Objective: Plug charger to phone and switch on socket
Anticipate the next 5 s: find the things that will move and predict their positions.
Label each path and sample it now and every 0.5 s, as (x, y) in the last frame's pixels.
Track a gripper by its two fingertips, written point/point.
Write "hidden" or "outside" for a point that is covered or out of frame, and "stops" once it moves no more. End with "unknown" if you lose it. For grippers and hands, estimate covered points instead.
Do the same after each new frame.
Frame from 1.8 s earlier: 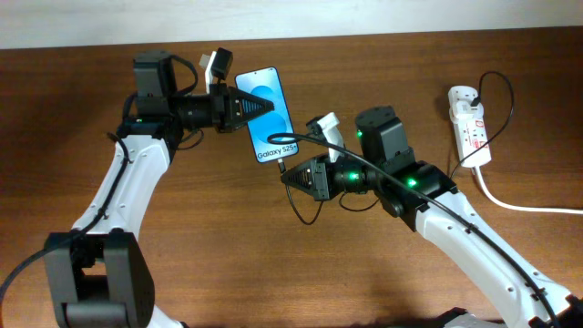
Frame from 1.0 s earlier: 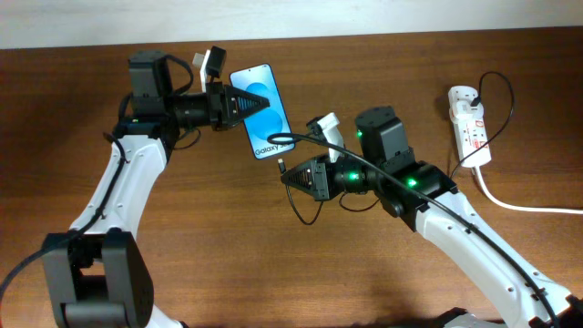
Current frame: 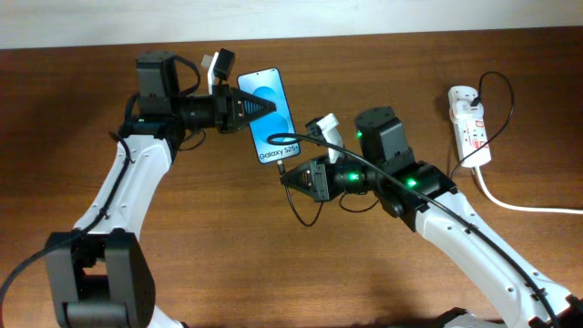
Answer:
blue-screen Galaxy smartphone: (269, 116) (270, 115) (273, 113) (275, 114) (274, 117) (272, 117) (260, 136) (261, 145) (263, 152) stops
robot's left gripper: (274, 108)/(274, 108) (276, 107)/(276, 107) (282, 106)/(282, 106) (282, 107)/(282, 107) (279, 110)/(279, 110) (278, 107)/(278, 107) (260, 120)/(260, 120) (268, 140)/(268, 140) (266, 148)/(267, 148) (253, 153)/(267, 149) (217, 126)/(240, 123)
robot's right gripper: (284, 179)/(284, 179) (288, 173)/(289, 173) (289, 171)/(289, 171) (287, 174)/(288, 174) (288, 178)/(291, 177) (336, 177)/(357, 180) (349, 173)/(381, 173) (349, 173)/(381, 174) (344, 178)/(376, 175) stops

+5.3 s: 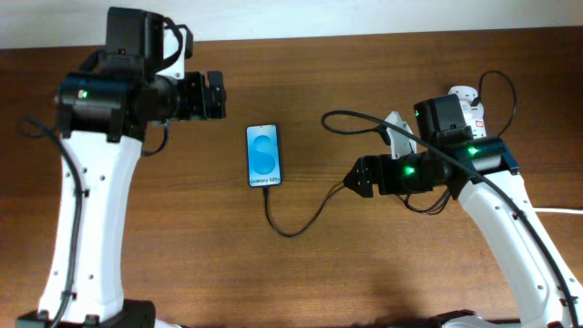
robot's right gripper: (347, 182)/(381, 181) (537, 92)/outside (532, 106)/(563, 134) (485, 120)/(516, 142) (481, 123)/(514, 144) (476, 124)/(509, 146) outside (501, 118)/(564, 123) (428, 138)/(487, 122) (396, 203)/(442, 190) (395, 204)/(440, 192)

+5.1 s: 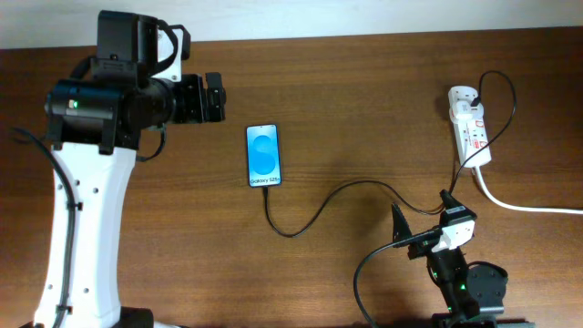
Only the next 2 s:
robot's left gripper: (172, 99)/(224, 96) (147, 196)/(199, 192) (140, 211)/(189, 206) stops

